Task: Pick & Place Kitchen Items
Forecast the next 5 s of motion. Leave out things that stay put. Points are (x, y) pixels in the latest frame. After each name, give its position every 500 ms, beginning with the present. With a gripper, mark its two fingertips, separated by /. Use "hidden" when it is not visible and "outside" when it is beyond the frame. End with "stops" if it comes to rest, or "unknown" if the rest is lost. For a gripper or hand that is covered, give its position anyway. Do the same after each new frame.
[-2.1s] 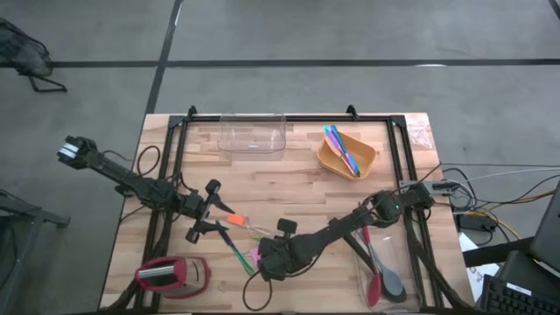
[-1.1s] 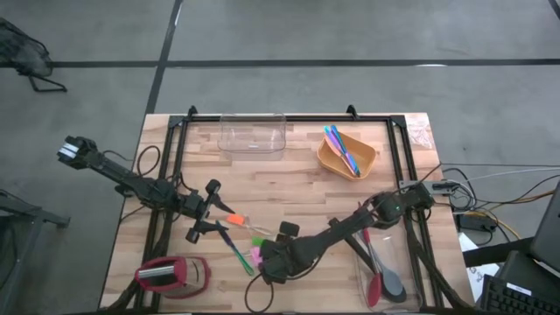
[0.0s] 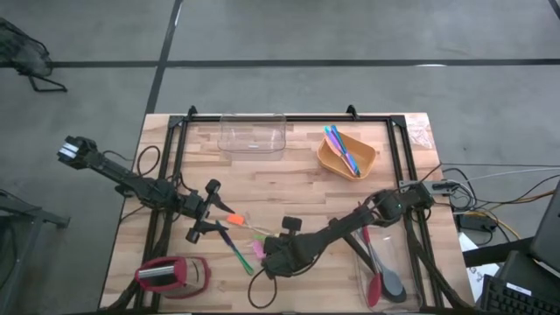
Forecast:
green silicone brush: (274, 240) (279, 225) (272, 187) hidden (263, 140) (263, 134) (261, 143) stops
robot's left gripper: (234, 211)/(228, 226) (233, 211)/(227, 226) (233, 210)/(227, 226) (228, 206)/(223, 221) (218, 190)/(215, 205) stops
robot's right gripper: (279, 241)/(279, 241) (279, 225)/(280, 225) (272, 185)/(272, 184) (266, 142)/(266, 141) (257, 139)/(257, 138) (257, 134)/(257, 134) (256, 136)/(256, 132) (250, 163)/(251, 154) (246, 209)/(248, 200) (247, 224)/(251, 215) (246, 230)/(252, 218)

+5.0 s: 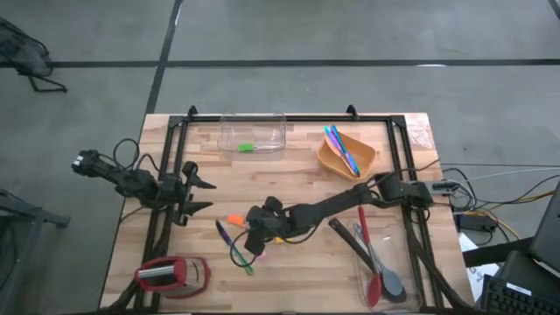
pink silicone brush: (254, 234) (254, 234) hidden hidden hidden hidden hidden hidden (250, 137) (252, 142) (251, 144)
robot's right gripper: (246, 230)/(252, 218) (248, 233)/(253, 223) (253, 231)/(256, 225) (255, 227)/(255, 226) (251, 221)/(251, 221) (249, 194)/(249, 194) (251, 147)/(251, 147) (247, 129)/(247, 129) (249, 129)/(250, 128) (249, 131)/(251, 126) (261, 174)/(261, 165)

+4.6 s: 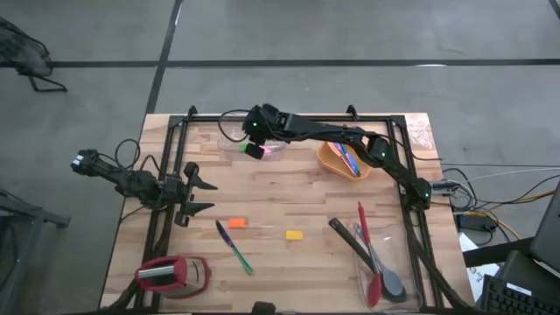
robot's right gripper: (250, 133)/(252, 128) (265, 186)/(264, 177) (277, 232)/(275, 224) (286, 244)/(285, 232) (288, 242)/(287, 231) (286, 239)/(286, 235) (283, 236)/(283, 235) (281, 234)/(281, 234) (277, 237)/(276, 232) (278, 234)/(278, 225) (279, 239)/(279, 239)

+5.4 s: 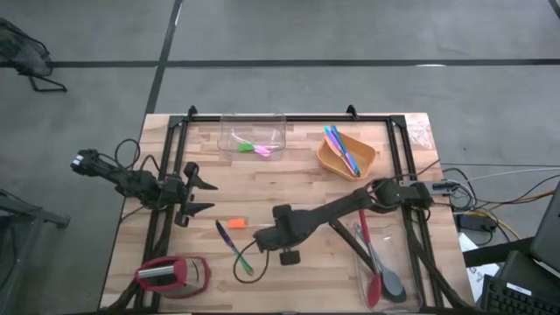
yellow silicone brush: hidden hidden hidden (293, 246) (305, 244) (310, 243) hidden hidden hidden hidden hidden
robot's right gripper: (281, 238)/(281, 238) (285, 233)/(285, 228) (285, 236)/(292, 223) (286, 240)/(296, 227) (292, 239)/(295, 234) (285, 231)/(286, 229) (262, 194)/(262, 193) (248, 142)/(248, 141) (245, 123)/(245, 122) (247, 127)/(248, 123) (248, 133)/(250, 127)

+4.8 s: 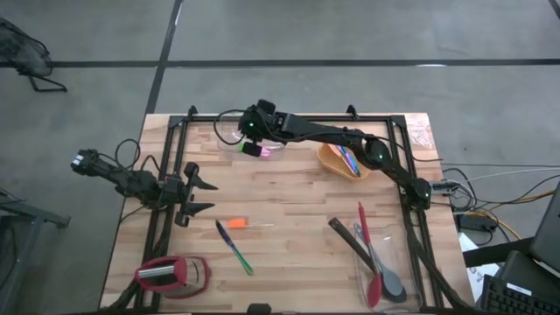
robot's right gripper: (247, 128)/(249, 123) (245, 157)/(246, 147) (244, 192)/(244, 182) (244, 207)/(244, 200) (247, 218)/(247, 213) (238, 229)/(238, 227) (231, 232)/(231, 222) (236, 229)/(236, 219) (257, 218)/(257, 218) (307, 201)/(307, 201) (338, 194)/(338, 194)

